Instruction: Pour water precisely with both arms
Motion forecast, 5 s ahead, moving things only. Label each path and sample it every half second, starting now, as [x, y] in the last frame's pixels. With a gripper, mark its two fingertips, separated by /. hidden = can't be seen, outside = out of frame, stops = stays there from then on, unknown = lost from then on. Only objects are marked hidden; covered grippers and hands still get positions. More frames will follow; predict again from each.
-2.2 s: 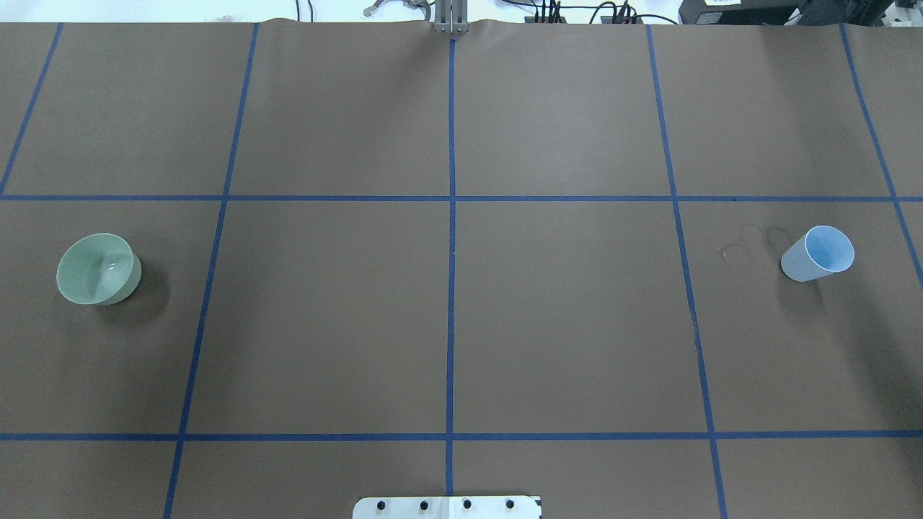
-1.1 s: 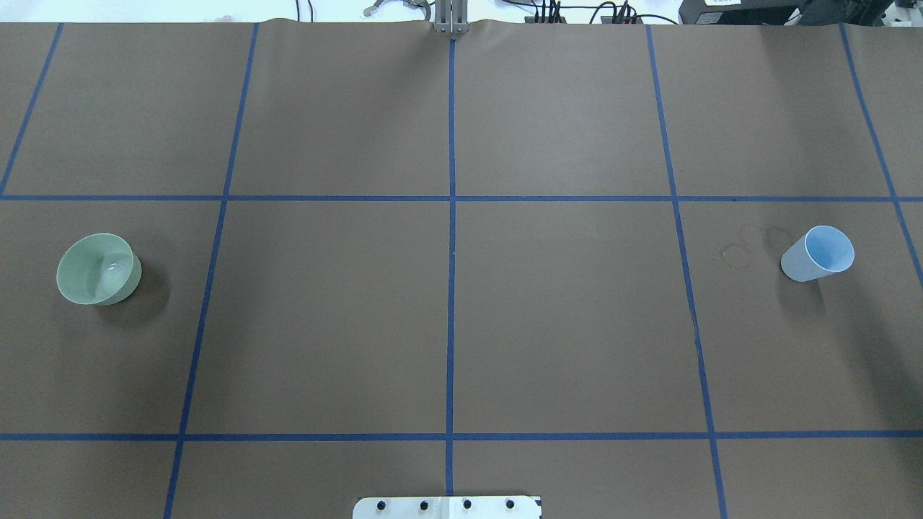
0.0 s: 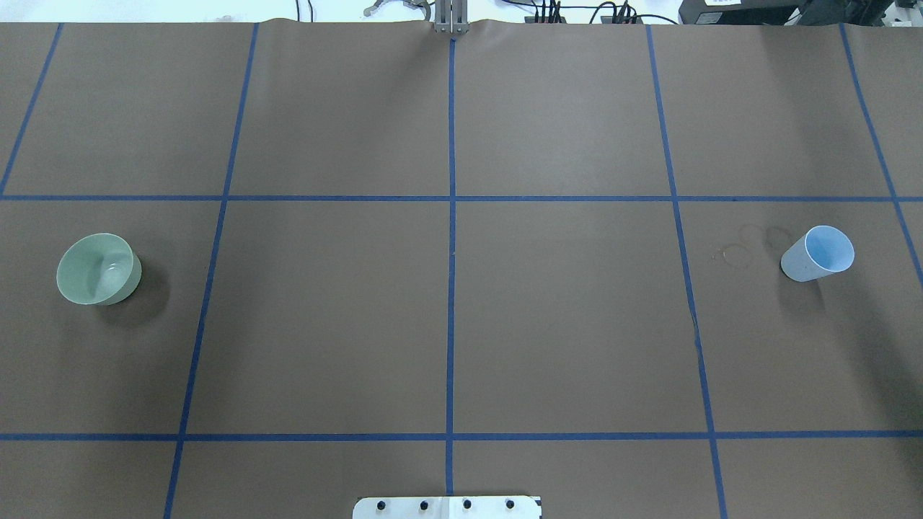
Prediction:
pale green bowl: [98, 270] [98, 270] [98, 270] [98, 270] [98, 270] [101, 271] [149, 247] [275, 230] [372, 232] [438, 244] [455, 248]
robot's left gripper: outside outside outside/[36, 253] [23, 259]/[73, 271] [35, 270]/[85, 278] [60, 277]/[86, 280] [108, 266]/[110, 266] [237, 225]/[239, 225] [380, 249]/[382, 249] [419, 256]/[420, 255] [419, 259]/[421, 258]

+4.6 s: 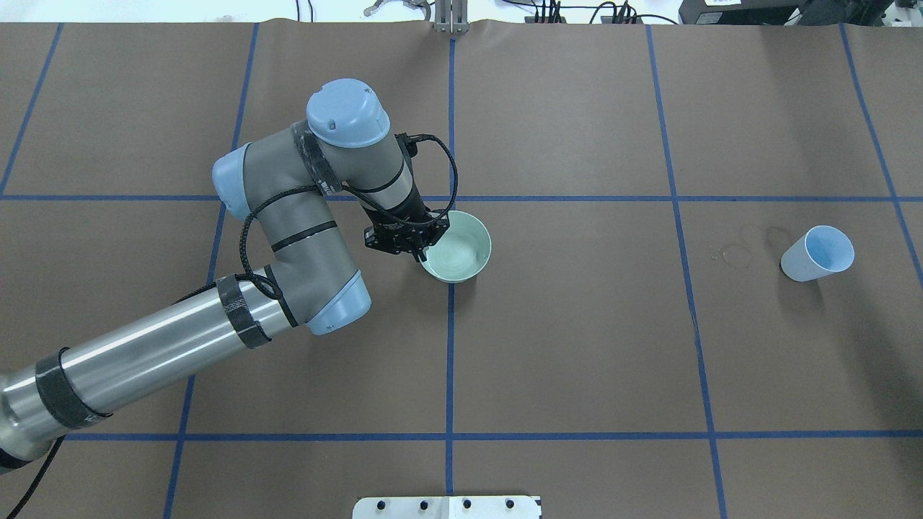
robot's left gripper: [420, 257]/[421, 257] [419, 259]/[421, 259] [418, 259]/[421, 259] [405, 259]/[437, 251] [382, 243]/[417, 231] [316, 245]/[361, 228] [289, 244]/[341, 223] stops
robot's right gripper: outside outside outside outside [904, 222]/outside [856, 262]/[892, 235] [864, 278]/[897, 247] [856, 289]/[888, 259] [836, 290]/[869, 261] [819, 289]/[852, 261] [807, 282]/[840, 256]

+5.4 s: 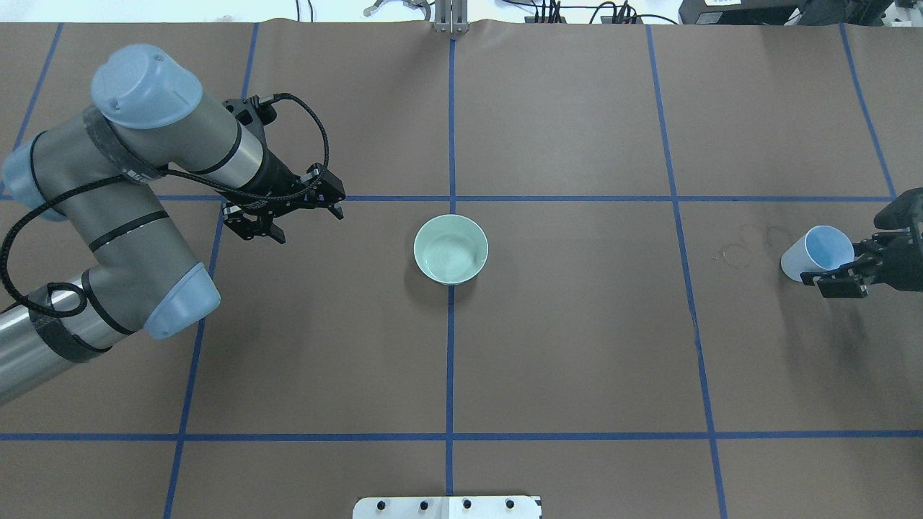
light blue cup: [818, 254] [818, 254] [818, 254] [818, 254] [818, 254] [816, 252] [807, 244] [764, 211] [655, 203] [585, 227] [535, 252]
robot's left gripper: [285, 235]/[337, 214] [285, 235]/[337, 213] [284, 235]/[337, 213] [284, 235]/[337, 213] [284, 234]/[336, 212] [282, 232]/[335, 210] [282, 232]/[335, 210] [280, 233]/[333, 211] [270, 228]/[322, 206] [261, 224]/[314, 202] [218, 224]/[271, 208]
robot's right gripper: [799, 273]/[832, 247] [799, 267]/[832, 241] [800, 268]/[833, 242] [798, 268]/[830, 242] [794, 266]/[825, 241] [794, 265]/[824, 240] [780, 247]/[805, 227] [722, 210]/[748, 192] [633, 208]/[661, 191] [543, 239]/[576, 219] [507, 270]/[540, 246]

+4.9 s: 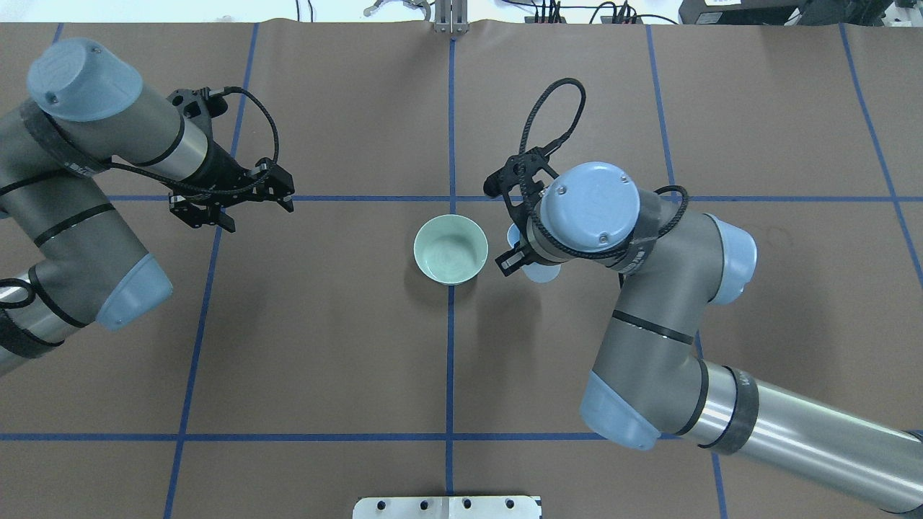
light blue cup: [535, 252] hidden [490, 247] [499, 242] [490, 230] [492, 225] [495, 220] [492, 218] [503, 221] [567, 210] [664, 189]
robot's left gripper: [228, 225]/[281, 208] [189, 224]/[243, 210] [182, 225]/[236, 212] [178, 228]/[232, 214] [172, 233]/[226, 219] stops
robot's right gripper: [512, 265]/[545, 242] [480, 266]/[509, 237] [466, 259]/[487, 225] [481, 261]/[496, 223] [475, 250]/[490, 211] [481, 243]/[493, 204] [484, 244]/[491, 203] [486, 241]/[488, 199] [483, 242]/[492, 200] [521, 226]/[548, 195] [648, 193]/[685, 176]

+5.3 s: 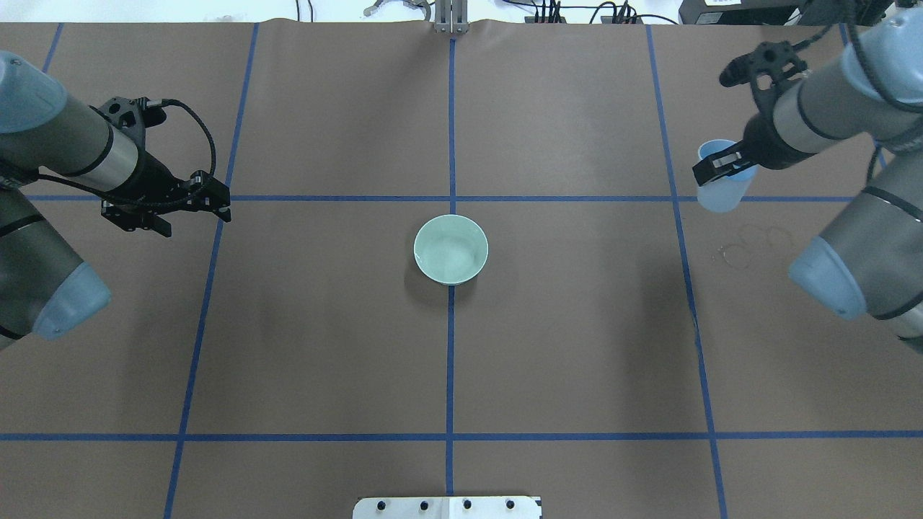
light blue cup: [725, 176] [774, 174] [777, 188] [770, 206] [763, 214] [757, 221] stops
robot's left gripper: [173, 230]/[227, 217] [174, 230]/[228, 217] [173, 231]/[228, 218] [173, 230]/[228, 217] [171, 230]/[226, 217] [170, 231]/[225, 217] [175, 231]/[230, 217] [246, 240]/[301, 229] [356, 244]/[409, 234] [375, 249]/[426, 240] [392, 263]/[425, 257]
robot's right gripper: [712, 180]/[750, 167] [752, 174]/[788, 169] [753, 190]/[789, 186] [746, 208]/[781, 204] [735, 216]/[772, 211] [728, 218]/[777, 211] [751, 217]/[800, 209] [808, 190]/[857, 188] [879, 175]/outside outside outside

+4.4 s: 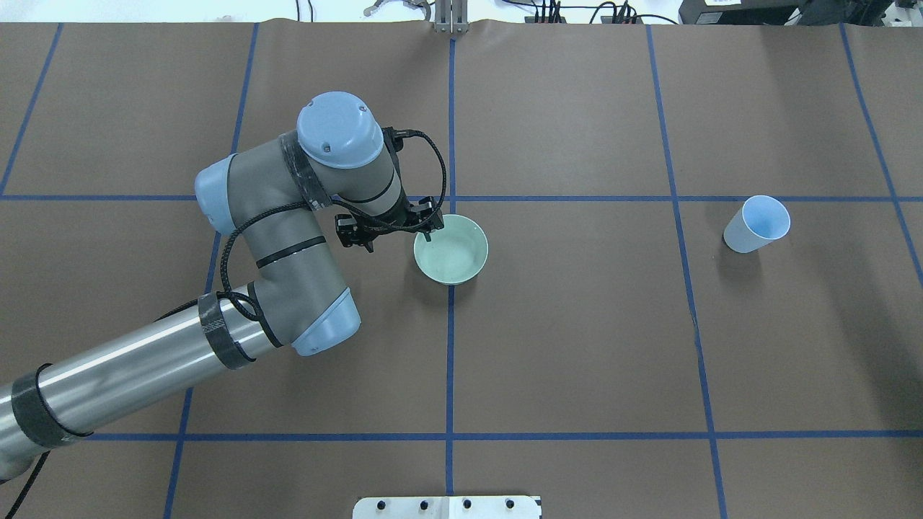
pale green bowl: [451, 249] [451, 249] [425, 233] [396, 214] [279, 225] [131, 247] [94, 257] [81, 265] [69, 272] stops
robot's left gripper: [372, 246]/[425, 237] [382, 257]/[428, 249] [414, 269]/[421, 268] [388, 226]/[391, 226] [221, 237]/[223, 237] [81, 251]/[83, 252] [37, 257]/[39, 257] [39, 269]/[44, 270] [22, 260]/[54, 265] outside/[0, 200] outside

